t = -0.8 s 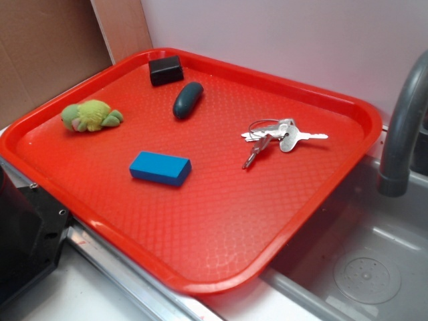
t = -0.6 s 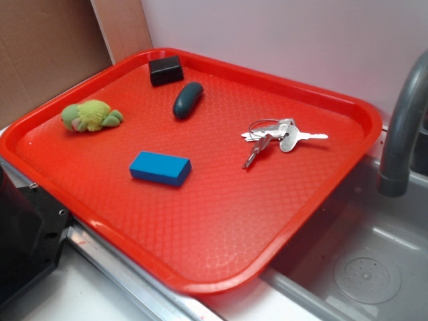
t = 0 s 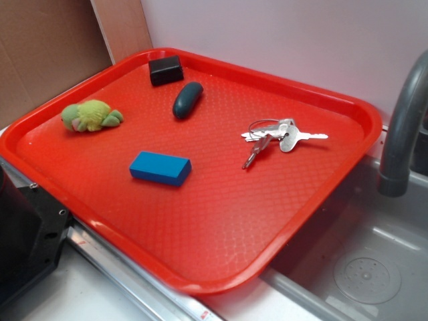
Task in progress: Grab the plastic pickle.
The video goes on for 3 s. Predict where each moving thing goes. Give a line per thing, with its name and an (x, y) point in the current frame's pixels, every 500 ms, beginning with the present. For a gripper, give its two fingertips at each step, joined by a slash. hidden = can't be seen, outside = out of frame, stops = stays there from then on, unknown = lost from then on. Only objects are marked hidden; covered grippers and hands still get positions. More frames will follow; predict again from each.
dark green plastic pickle: (188, 100) (188, 100) (188, 100) (180, 100) (170, 73) (161, 39) (155, 19)
robot's right gripper: outside outside (162, 23)/(211, 25) (158, 77)/(200, 86) (154, 96)/(189, 104) (156, 72)/(181, 77) outside

